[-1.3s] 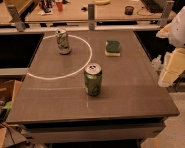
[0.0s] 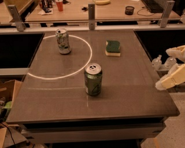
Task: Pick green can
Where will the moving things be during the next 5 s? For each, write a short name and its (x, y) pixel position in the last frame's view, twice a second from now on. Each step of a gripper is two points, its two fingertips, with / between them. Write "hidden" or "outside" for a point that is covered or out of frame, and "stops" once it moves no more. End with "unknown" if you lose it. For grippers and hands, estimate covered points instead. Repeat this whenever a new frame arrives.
green can: (93, 79) (93, 79) (93, 79) (93, 79) (93, 79) (93, 79) (93, 79) (93, 79) (93, 79) (92, 80) (89, 83)
robot gripper: (157, 87)/(167, 52) (151, 88)/(160, 53) (146, 90)/(153, 53) (138, 95)/(143, 57) (125, 106)/(129, 66) (116, 106)/(120, 67) (108, 104)/(112, 66) (101, 101)/(106, 63) (94, 102)/(98, 63) (85, 101)/(90, 64) (78, 92)/(81, 70)

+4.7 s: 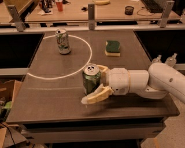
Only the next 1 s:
green can: (91, 80) (89, 81) (88, 75)
robot gripper: (82, 101)/(87, 65) (78, 89)/(81, 68) (79, 80)/(82, 63)

